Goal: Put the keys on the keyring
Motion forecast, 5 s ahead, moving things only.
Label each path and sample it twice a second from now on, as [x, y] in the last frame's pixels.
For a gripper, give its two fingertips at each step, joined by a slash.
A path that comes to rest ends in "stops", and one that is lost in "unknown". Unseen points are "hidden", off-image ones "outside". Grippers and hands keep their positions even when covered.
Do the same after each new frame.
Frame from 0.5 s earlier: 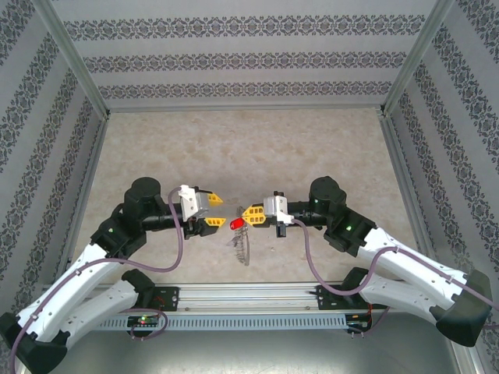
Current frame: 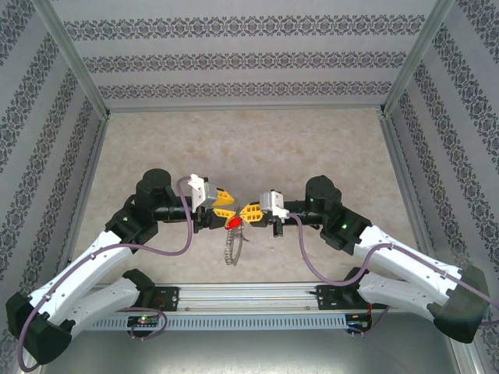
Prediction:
metal keyring holder with red grip: [234, 236] [238, 232] [243, 229] [247, 225] [249, 220] [248, 217] [245, 223] [245, 210] [251, 207] [251, 202] [257, 208]
key with lilac tag: [242, 236] [245, 233] [248, 230] [249, 228] [245, 226] [246, 224] [242, 227] [246, 216] [253, 210] [256, 207] [261, 208]
robot's left gripper: [234, 202]/[236, 214] [237, 204]/[238, 215] [235, 205]/[236, 220] [227, 214]/[230, 233] [237, 210]/[240, 226] [241, 211]/[242, 217] [241, 208]/[242, 214] [243, 195]/[245, 200] [245, 190]/[247, 194] [239, 183]/[242, 187] [222, 169]/[229, 175]
robot's right gripper: [240, 216]/[240, 216] [239, 214]/[239, 214] [241, 214]/[241, 214] [244, 212]/[244, 212] [239, 210]/[239, 210] [237, 205]/[237, 204] [246, 212]/[246, 201] [250, 226]/[256, 208] [258, 221]/[268, 209] [263, 212]/[263, 212] [269, 209]/[269, 209]

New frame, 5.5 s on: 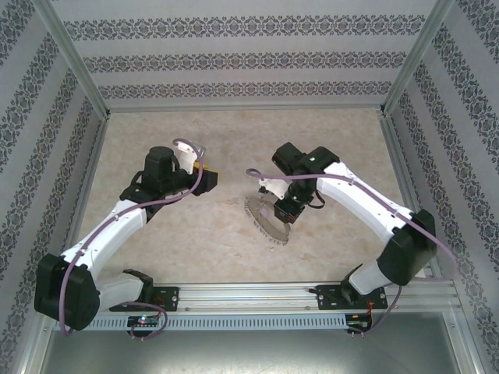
metal keyring holder with red grip: [267, 220] [247, 214] [237, 206] [243, 209] stops
key with lilac tag: [265, 211] [247, 202] [241, 192] [249, 197] [253, 200] stops
robot's left gripper: [208, 168]/[219, 174] [204, 177]/[215, 181] [198, 175]/[210, 179] [193, 176]/[207, 180] [172, 169]/[199, 173] [142, 170]/[174, 175] [150, 190]/[178, 193] [153, 174]/[179, 177] [148, 178]/[174, 179] stops
robot's right gripper: [281, 219]/[281, 219] [260, 213]/[260, 213] [248, 205]/[248, 205] [264, 211]/[270, 213] [279, 177]/[298, 179] [338, 168]/[371, 169] [332, 191]/[361, 192] [334, 177]/[362, 178] [335, 173]/[363, 174] [322, 176]/[349, 177] [323, 169]/[349, 170]

